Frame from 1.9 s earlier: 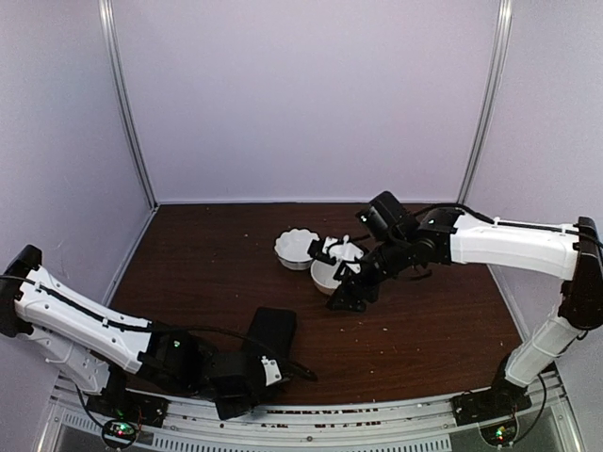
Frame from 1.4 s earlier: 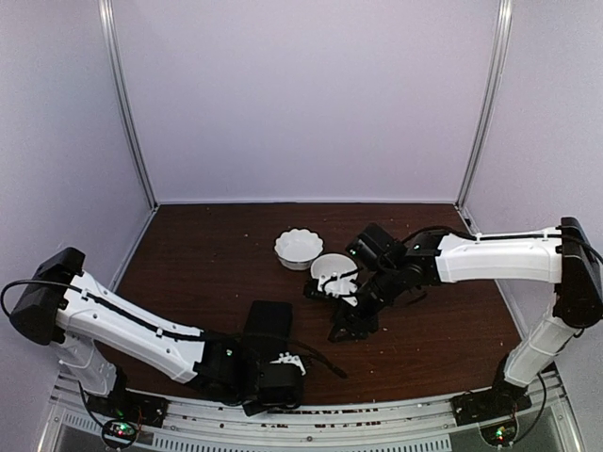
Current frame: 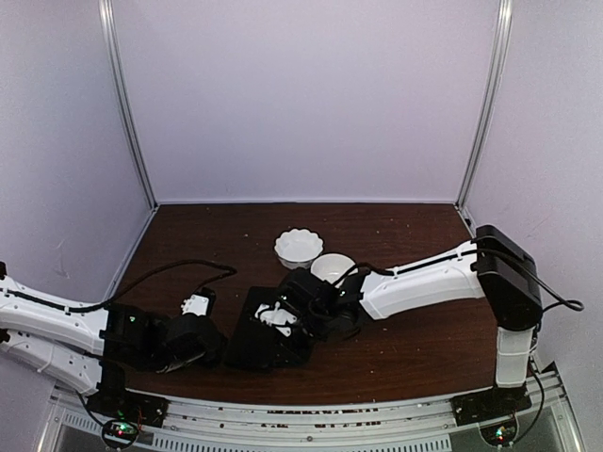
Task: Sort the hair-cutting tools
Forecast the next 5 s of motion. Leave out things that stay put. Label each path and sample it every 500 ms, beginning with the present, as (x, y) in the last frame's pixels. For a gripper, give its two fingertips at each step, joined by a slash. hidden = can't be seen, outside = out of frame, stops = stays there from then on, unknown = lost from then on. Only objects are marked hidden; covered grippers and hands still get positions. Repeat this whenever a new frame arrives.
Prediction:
robot's left gripper: (206, 336)/(226, 341) (206, 335)/(226, 340) (206, 335)/(226, 341) (208, 334)/(228, 340) (225, 338)/(243, 349) (264, 369)/(273, 388) (265, 362)/(275, 381) (254, 357)/(266, 381) (260, 359)/(268, 380) (274, 360)/(278, 375) (274, 364)/(275, 366)
robot's right gripper: (271, 364)/(277, 351) (269, 367)/(276, 354) (272, 375)/(280, 359) (274, 362)/(278, 355) (286, 360)/(286, 360) (289, 361)/(289, 361) stops

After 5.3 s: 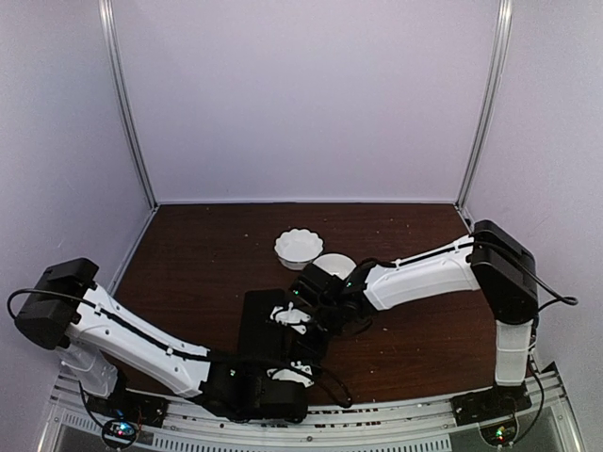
black zippered case: (263, 330) (271, 338) (278, 339) (288, 339) (285, 344) stops
robot's left gripper: (275, 369)/(275, 371) (275, 384)/(276, 386) (270, 384)/(271, 388) (285, 355)/(297, 376) (291, 344)/(298, 363) (303, 347)/(306, 361) (306, 348)/(306, 350) (305, 350)/(305, 352) (305, 354)/(305, 356) (298, 352)/(301, 365) (239, 264)/(265, 296)
robot's right gripper: (293, 355)/(293, 355) (308, 325)/(308, 325) (323, 319)/(323, 319) (345, 336)/(345, 336) (334, 357)/(334, 357) (335, 358)/(335, 357) (337, 351)/(337, 351) (340, 335)/(340, 334) (335, 325)/(335, 325) (345, 324)/(350, 315) (379, 283)/(385, 273)

